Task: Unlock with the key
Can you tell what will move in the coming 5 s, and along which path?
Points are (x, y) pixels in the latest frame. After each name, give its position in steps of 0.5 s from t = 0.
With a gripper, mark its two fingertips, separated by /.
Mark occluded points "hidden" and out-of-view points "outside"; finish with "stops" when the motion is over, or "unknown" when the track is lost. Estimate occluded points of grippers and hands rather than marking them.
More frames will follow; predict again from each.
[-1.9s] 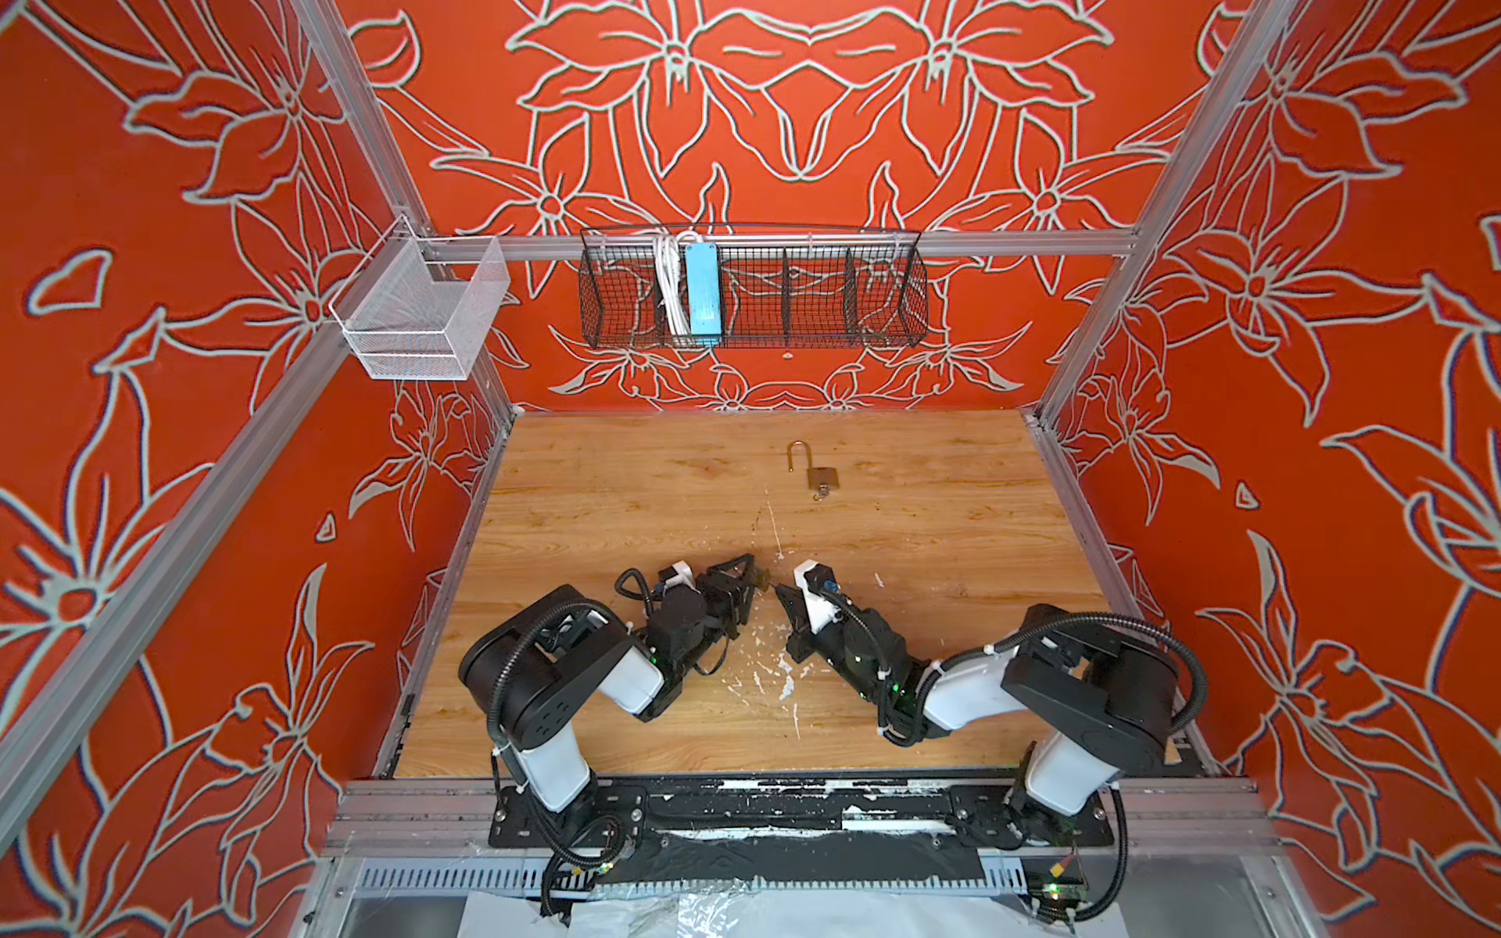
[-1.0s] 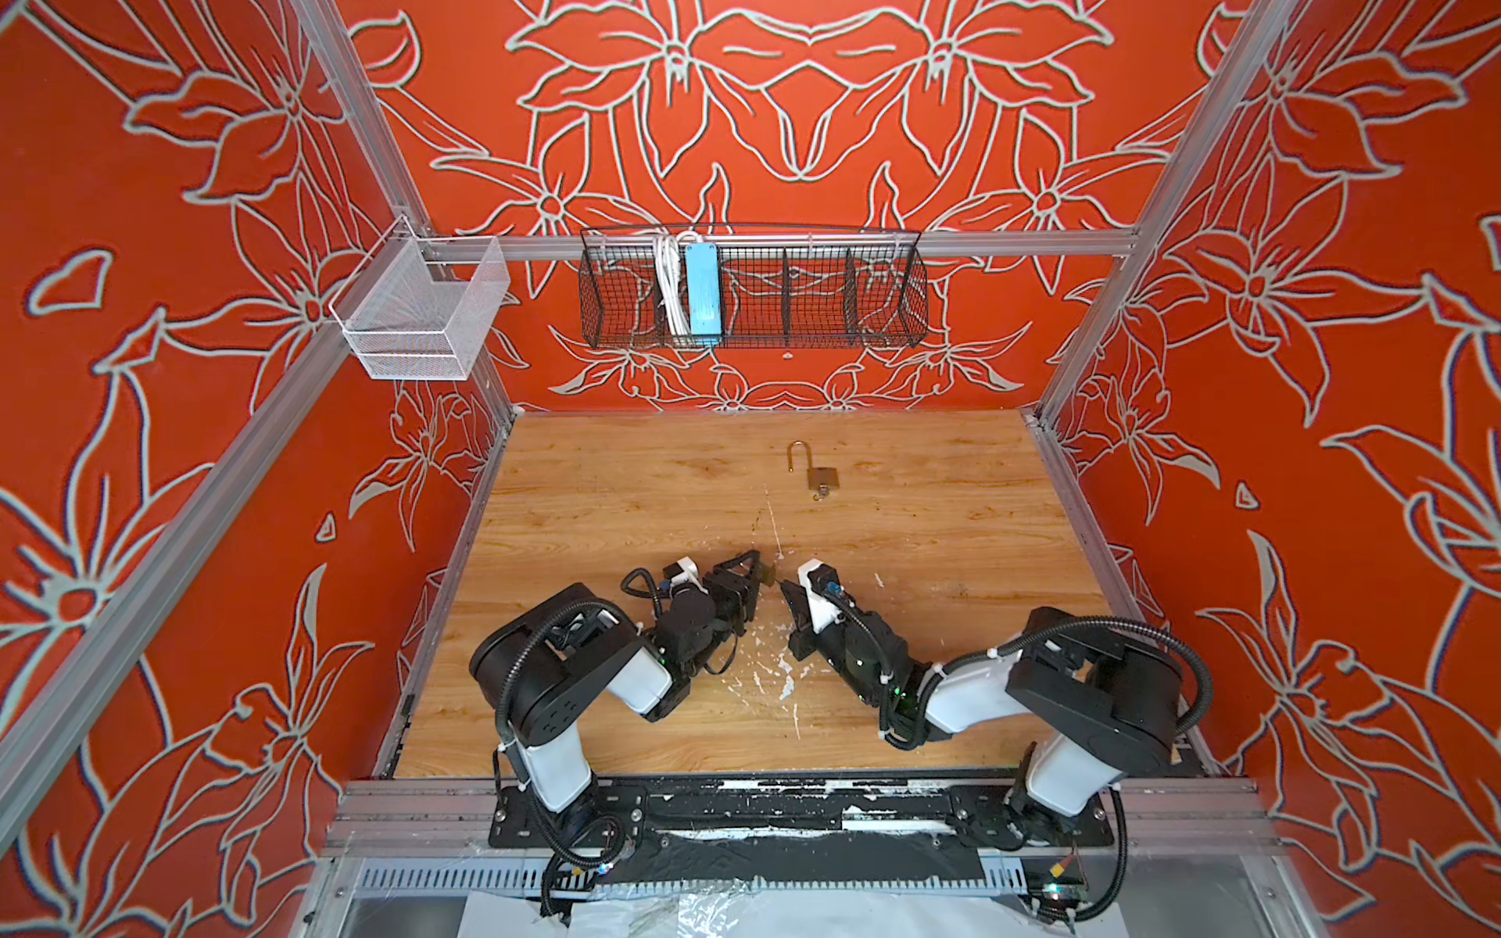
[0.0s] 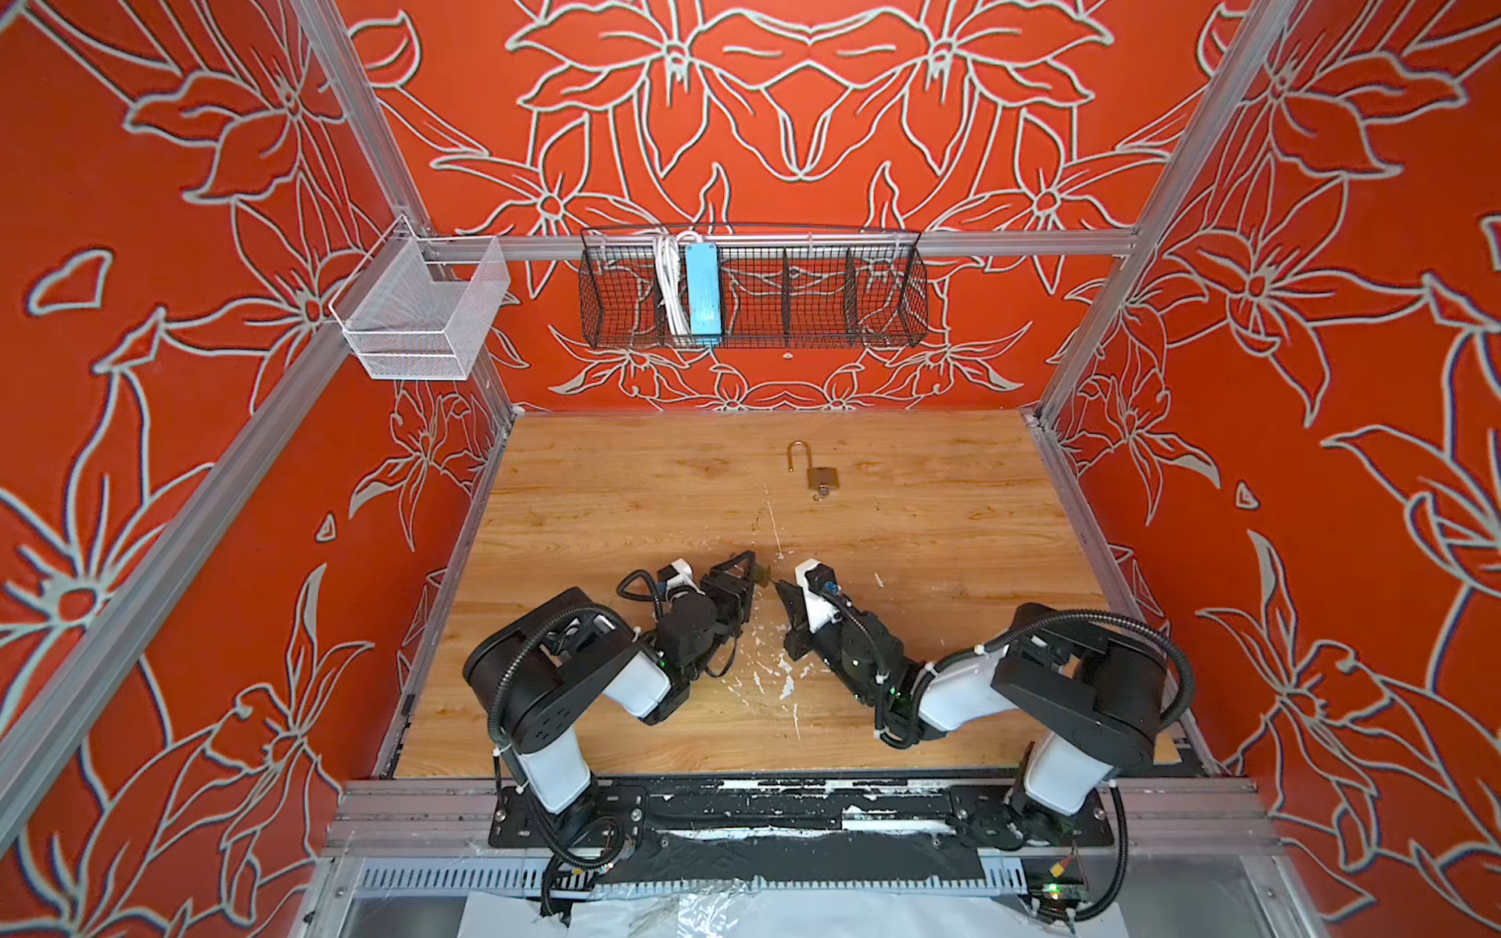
brass padlock: (758, 570) (763, 568) (755, 577) (742, 575) (730, 575) (720, 576) (704, 581) (686, 589) stops
small key with ring: (776, 584) (780, 580) (772, 586) (772, 580) (778, 577) (785, 573) (765, 584) (728, 603) (712, 608) stops
robot's left gripper: (754, 575)/(755, 557) (761, 573)/(761, 555) (751, 582)/(752, 563) (739, 578)/(741, 560) (684, 569)/(695, 549) (699, 576)/(708, 555) (693, 606)/(695, 584) (677, 594)/(676, 573) stops
robot's right gripper: (776, 586)/(777, 586) (781, 583)/(781, 582) (770, 590)/(771, 590) (771, 585)/(772, 584) (798, 569)/(798, 568) (791, 577)/(792, 576) (797, 594)/(797, 594) (734, 623)/(734, 623) (713, 611)/(714, 610) stops

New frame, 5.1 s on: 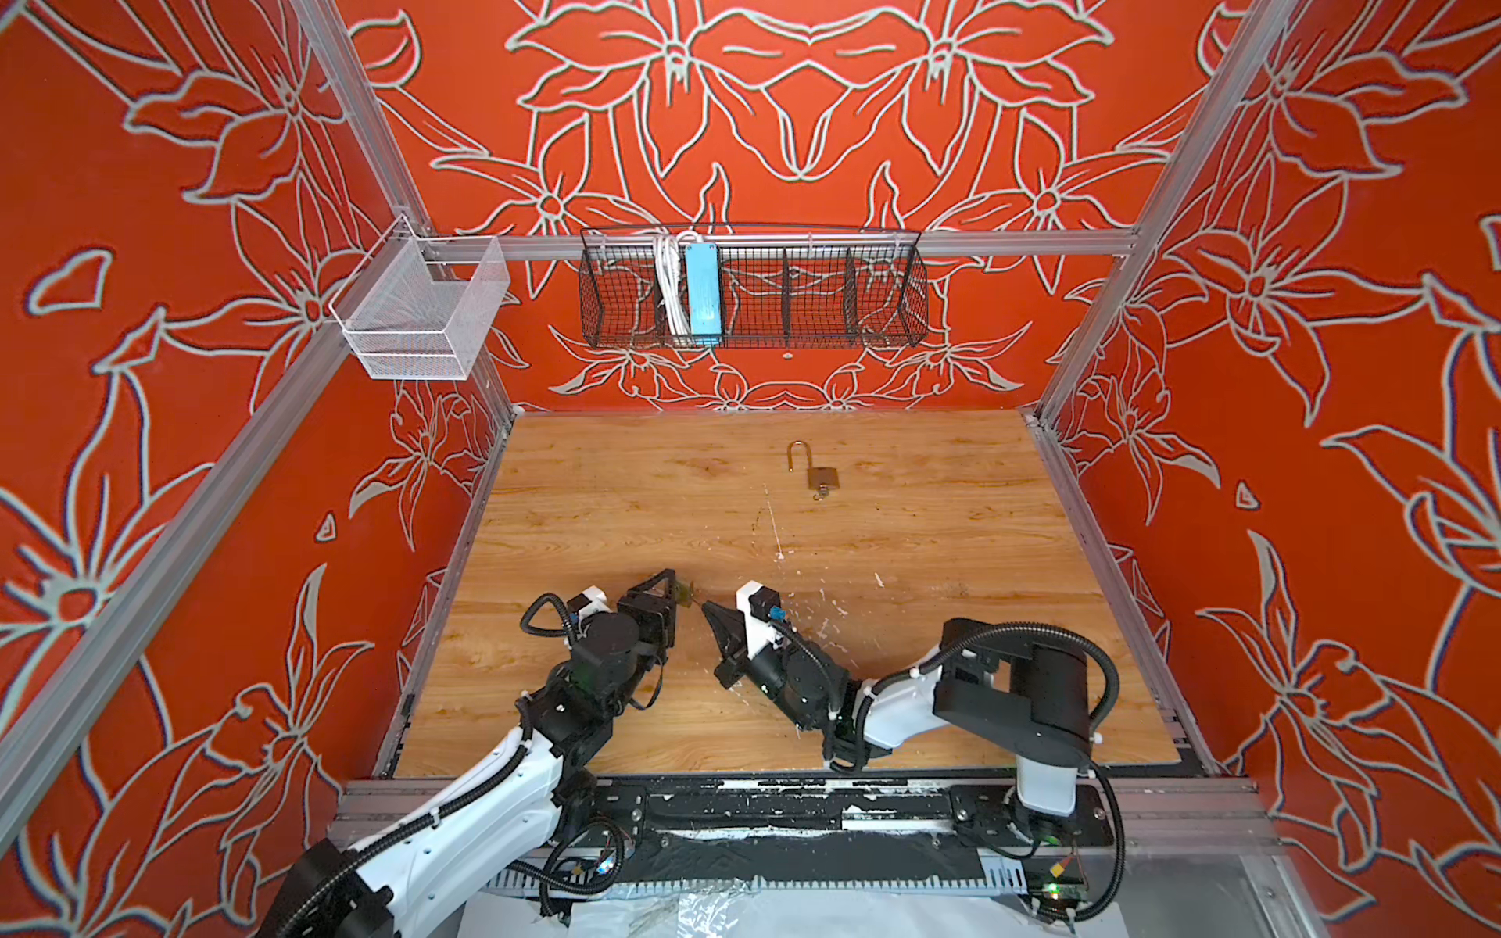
robot's left gripper: (671, 594)/(670, 572) (670, 591)/(668, 570) (666, 590)/(663, 569) (664, 590)/(662, 569) (663, 591)/(660, 569) (663, 588)/(660, 567) (660, 583)/(657, 563) (662, 577)/(658, 556) (674, 574)/(672, 556) (689, 569)/(689, 552) (677, 564)/(680, 548)

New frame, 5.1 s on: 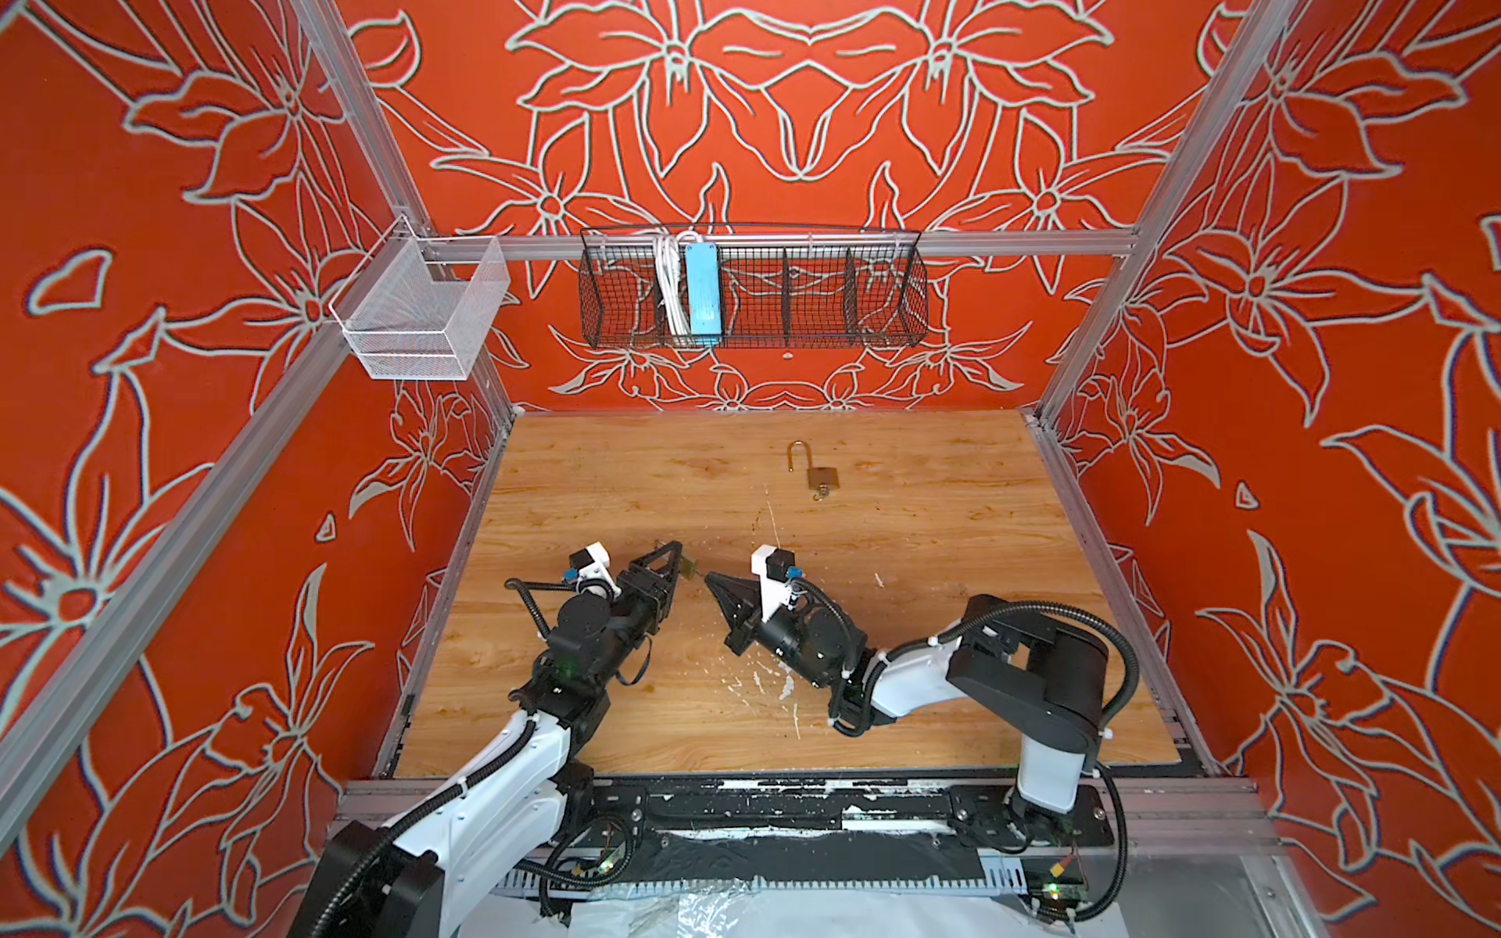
brass padlock: (680, 563) (681, 552) (678, 547) (678, 550) (689, 559) (701, 565) (712, 565) (726, 575) (734, 575) (741, 576) (750, 572)
small key with ring: (701, 575) (701, 565) (694, 560) (689, 563) (701, 573) (712, 582) (723, 586) (736, 595) (743, 593) (749, 592) (762, 586)
robot's left gripper: (678, 563)/(681, 547) (681, 556)/(685, 540) (679, 545)/(683, 530) (675, 551)/(679, 535) (686, 559)/(692, 543) (700, 566)/(710, 551) (701, 566)/(712, 552) (723, 576)/(736, 564) (729, 576)/(741, 564) stops
robot's right gripper: (708, 577)/(709, 576) (708, 572)/(708, 572) (703, 562)/(704, 561) (689, 564)/(690, 564) (695, 576)/(709, 568) (755, 594)/(782, 573) (751, 597)/(775, 568) (744, 598)/(766, 571) (747, 599)/(762, 583) stops

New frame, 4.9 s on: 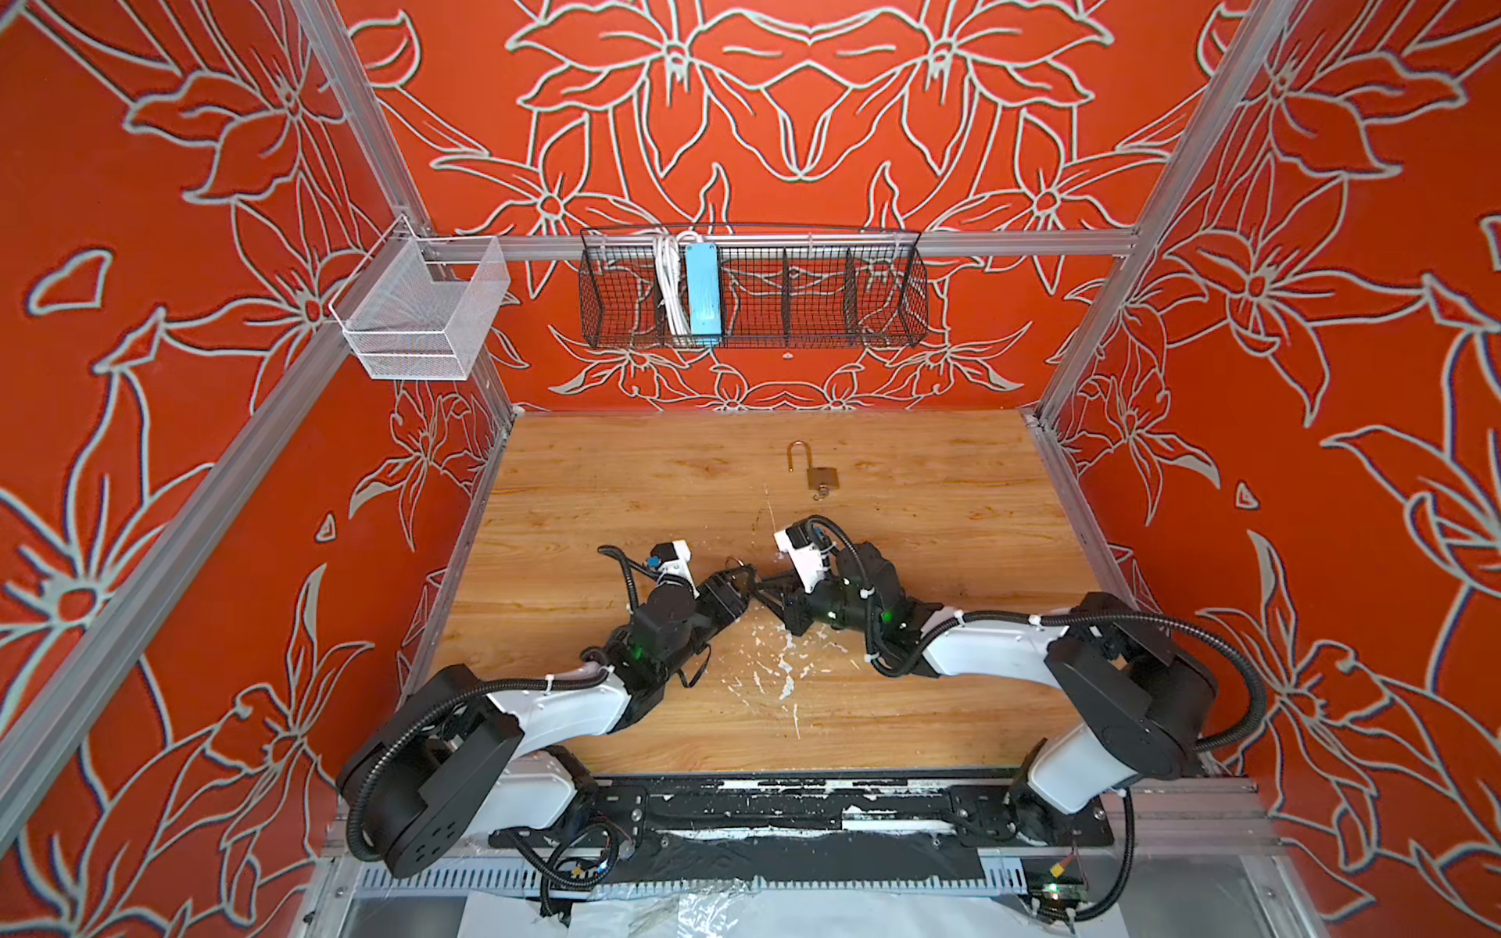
brass padlock: (741, 575) (783, 560) (782, 563) (781, 565) (783, 568) stops
small key with ring: (753, 589) (797, 577) (798, 579) stops
robot's left gripper: (738, 580)/(752, 569) (717, 546)/(755, 535) (741, 563)/(776, 587) (759, 567)/(782, 588) (773, 566)/(788, 584) (790, 570)/(792, 575) (790, 583)/(793, 589) (779, 578)/(781, 583) stops
robot's right gripper: (751, 589)/(756, 585) (791, 573)/(795, 571) (806, 561)/(808, 558) (798, 576)/(799, 571) (795, 580)/(796, 575) (798, 573)/(799, 569) (798, 579)/(803, 564) (790, 589)/(790, 568) (783, 596)/(782, 579) (780, 601)/(779, 590) (780, 598)/(779, 592)

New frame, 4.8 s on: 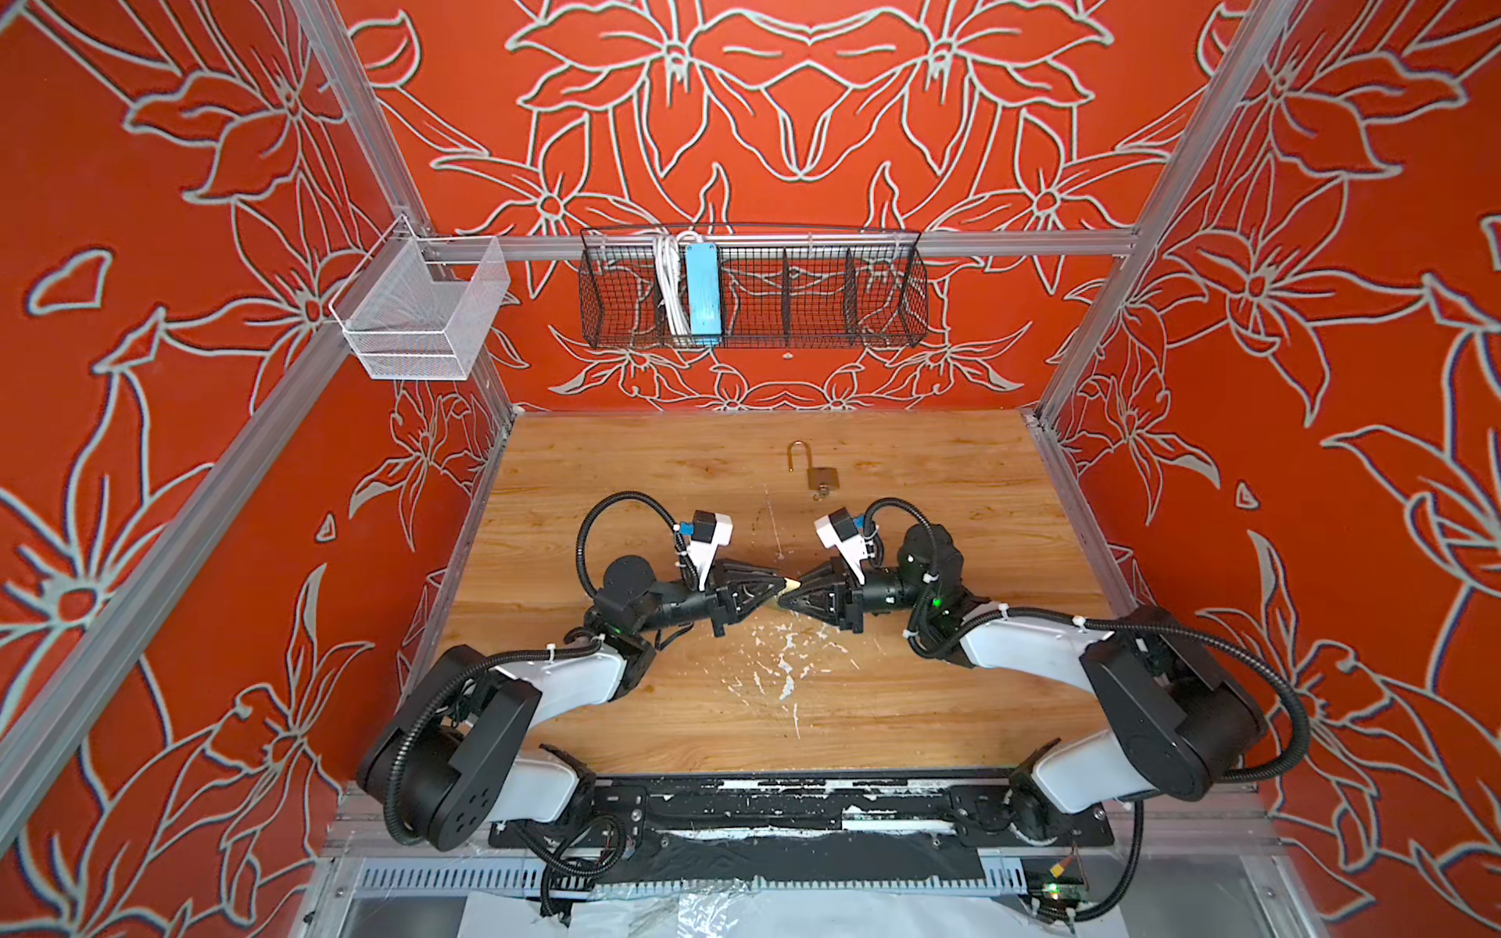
robot's left gripper: (781, 577)/(783, 582) (737, 548)/(763, 573) (771, 567)/(783, 579) (788, 573)/(798, 588) (798, 579)/(808, 594) (793, 574)/(804, 589) (792, 570)/(800, 581) (785, 568)/(791, 577) (775, 558)/(786, 569) (773, 561)/(784, 575) (787, 567)/(795, 578)
robot's right gripper: (781, 599)/(780, 593) (787, 594)/(788, 589) (808, 575)/(810, 571) (809, 573)/(810, 569) (802, 579)/(803, 574) (795, 583)/(796, 578) (791, 579)/(792, 574) (784, 578)/(785, 573) (770, 586)/(770, 581) (773, 597)/(774, 592) (794, 581)/(795, 576)

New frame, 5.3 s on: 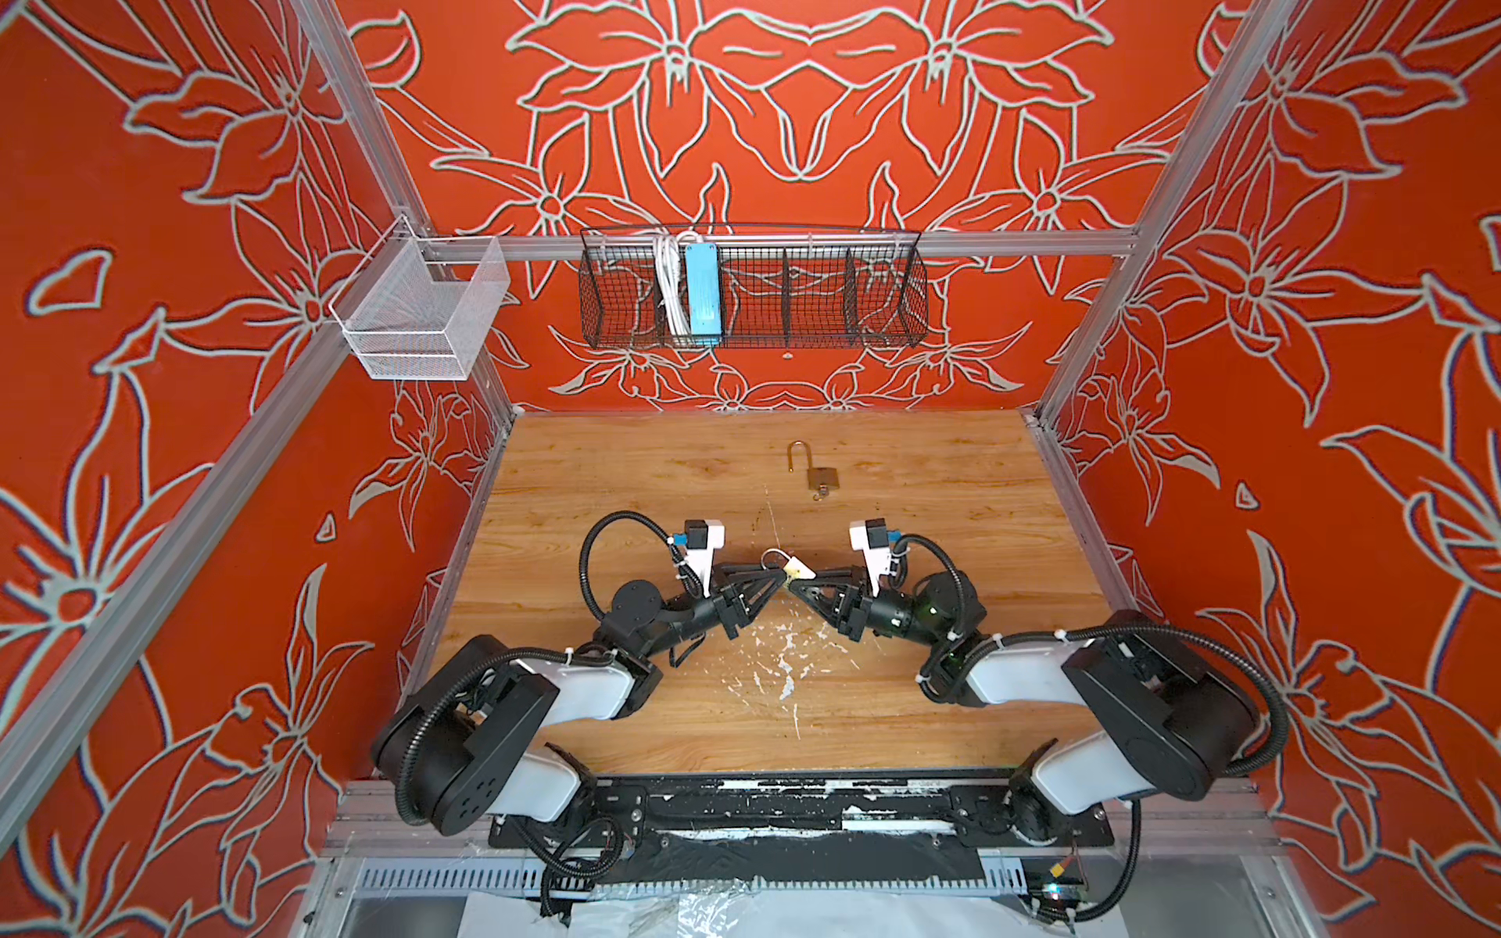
brass padlock: (788, 565) (793, 563) (795, 560) (750, 539) (748, 558) (753, 560) (758, 563) stops
small key with ring: (809, 582) (811, 579) (814, 579) (767, 558) (760, 582) (766, 583) (772, 584) stops
robot's left gripper: (779, 569)/(785, 577) (787, 567)/(793, 574) (791, 565)/(794, 570) (743, 540)/(749, 540) (742, 564)/(747, 562) (747, 560)/(753, 558) (753, 559)/(758, 557) (757, 569)/(763, 567) stops
robot's right gripper: (792, 583)/(793, 579) (792, 583)/(793, 578) (794, 579)/(796, 575) (799, 569)/(824, 548) (776, 618)/(803, 582) (773, 621)/(795, 587) (776, 609)/(800, 578) (780, 600)/(806, 570) (775, 606)/(796, 579) (776, 602)/(795, 580) (781, 594)/(790, 584)

